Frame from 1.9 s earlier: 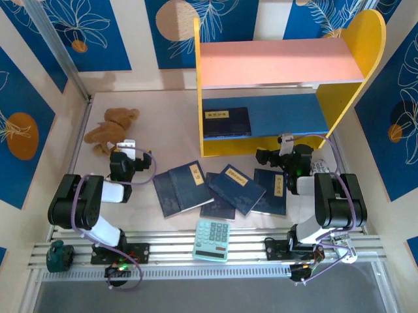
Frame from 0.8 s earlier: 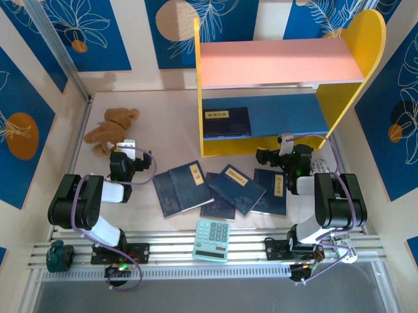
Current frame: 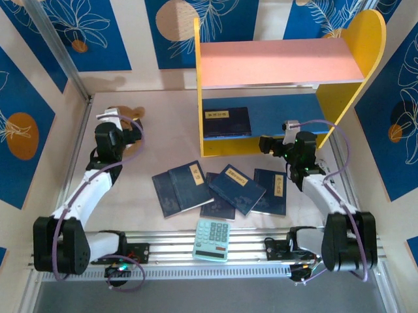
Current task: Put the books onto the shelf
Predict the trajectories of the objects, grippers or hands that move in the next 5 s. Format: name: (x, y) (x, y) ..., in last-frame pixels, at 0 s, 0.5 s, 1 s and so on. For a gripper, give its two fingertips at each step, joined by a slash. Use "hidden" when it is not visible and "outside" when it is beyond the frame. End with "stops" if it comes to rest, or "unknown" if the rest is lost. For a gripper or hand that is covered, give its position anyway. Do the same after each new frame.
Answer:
dark blue book: (190, 185) (190, 185) (190, 185) (190, 185) (190, 185) (190, 185) (188, 186) (186, 187) (188, 185) (189, 184) (184, 176)
robot's left gripper: (111, 126)/(135, 121) (117, 133)/(142, 128) (132, 161)/(154, 156) (148, 184)/(171, 180) (156, 186)/(178, 183) (161, 186)/(183, 182) (164, 188)/(185, 184) (167, 189)/(188, 185) (174, 180)/(190, 178) (180, 180)/(187, 179) (181, 179)/(183, 179)
robot's right gripper: (263, 137)/(285, 135) (245, 148)/(265, 145) (215, 178)/(230, 173) (198, 180)/(208, 177) (196, 180)/(204, 178) (198, 180)/(206, 178) (198, 181)/(205, 179) stops

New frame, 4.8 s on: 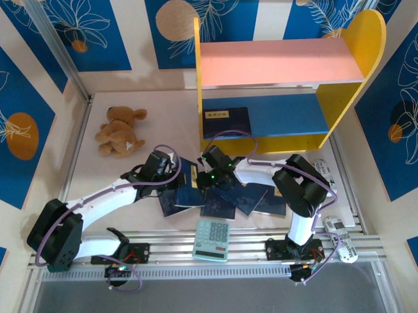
dark blue book: (189, 183) (175, 165) (161, 147) (162, 141) (171, 142) (178, 142) (201, 143) (235, 141) (248, 129) (244, 115) (235, 112)
robot's left gripper: (182, 180)/(184, 179) (176, 177)/(178, 177) (158, 149)/(160, 148) (154, 143)/(156, 142) (167, 146)/(169, 145) (172, 146)/(173, 145) (165, 149)/(176, 144) (152, 128)/(175, 127) (169, 133)/(190, 137) (184, 145)/(202, 149) (184, 148)/(201, 152)
robot's right gripper: (199, 185)/(202, 184) (201, 174)/(206, 173) (202, 168)/(208, 168) (179, 172)/(189, 173) (179, 166)/(188, 168) (187, 164)/(190, 166) (205, 164)/(206, 164) (255, 166)/(256, 166) (262, 147)/(262, 147) (260, 133)/(260, 133) (253, 126)/(254, 126)

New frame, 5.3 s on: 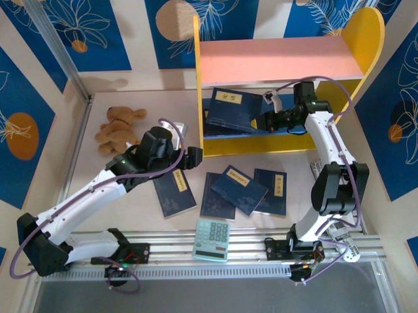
dark blue book: (234, 110) (229, 119) (231, 118) (230, 115) (229, 113) (230, 116) stops
robot's right gripper: (252, 124)/(253, 124) (247, 131)/(248, 131) (247, 128)/(251, 128) (248, 123)/(252, 123) stops

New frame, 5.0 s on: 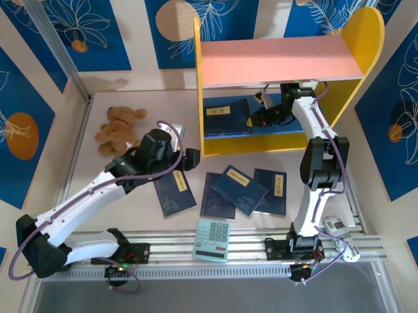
dark blue book: (239, 190) (239, 190) (239, 190) (239, 190) (239, 190) (239, 190) (239, 190) (239, 190) (237, 190) (236, 190) (228, 186)
robot's left gripper: (180, 149)/(197, 153) (180, 149)/(197, 153) (180, 149)/(197, 153) (180, 149)/(197, 153) (179, 149)/(197, 153) (179, 149)/(197, 153) (178, 149)/(196, 153) (176, 165)/(194, 169) (180, 180)/(196, 182) (188, 182)/(203, 183) (196, 189)/(210, 190)
robot's right gripper: (248, 124)/(249, 124) (248, 124)/(248, 124) (247, 125)/(248, 125) (246, 123)/(251, 123) (248, 120)/(254, 120) (248, 121)/(252, 121) (250, 117)/(255, 117) (246, 141)/(252, 141) (230, 190)/(237, 190) (233, 194)/(242, 194) (212, 190)/(219, 191)

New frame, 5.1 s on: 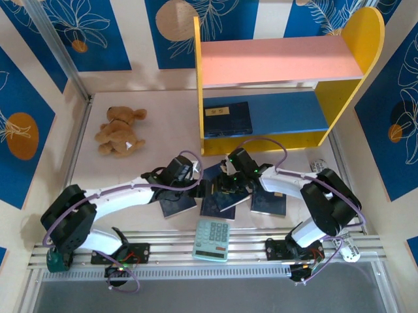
dark blue book: (225, 185) (225, 185) (219, 184) (217, 182) (218, 180) (222, 178) (212, 168) (186, 152) (157, 135) (159, 136) (162, 137)
robot's left gripper: (197, 189)/(211, 190) (198, 193)/(212, 194) (202, 190)/(216, 191) (203, 190)/(216, 190) (205, 189)/(212, 189) (214, 181)/(218, 181) (209, 176)/(210, 176) (164, 155)/(166, 155) (157, 147)/(158, 147) (159, 148)/(160, 147) (164, 150)/(165, 149)
robot's right gripper: (211, 188)/(219, 189) (230, 183)/(238, 184) (226, 184)/(234, 185) (221, 185)/(229, 185) (221, 185)/(230, 185) (222, 186)/(230, 186) (231, 173)/(239, 174) (224, 162)/(231, 163) (192, 164)/(202, 166) (178, 156)/(187, 159) (178, 156)/(181, 157)

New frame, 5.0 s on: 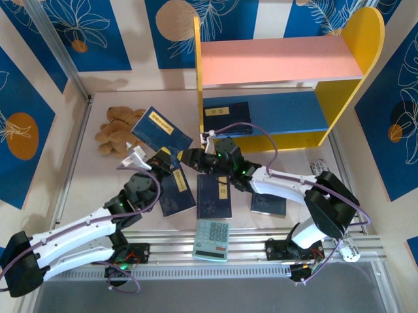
dark blue book: (162, 137) (168, 139) (180, 142) (209, 144) (232, 142) (241, 133) (244, 119) (243, 112) (238, 110) (232, 113) (231, 114)
robot's left gripper: (164, 150)/(165, 149) (166, 150)/(168, 148) (164, 153)/(171, 149) (160, 150)/(170, 146) (166, 143)/(179, 139) (171, 144)/(184, 142) (169, 146)/(183, 144) (164, 147)/(178, 145) stops
robot's right gripper: (178, 156)/(181, 158) (185, 155)/(185, 155) (203, 153)/(204, 153) (237, 157)/(238, 157) (259, 154)/(259, 154) (263, 152)/(263, 152) (266, 132)/(266, 132) (267, 119)/(267, 119) (260, 118)/(260, 118) (254, 118)/(254, 118) (253, 121)/(253, 121)

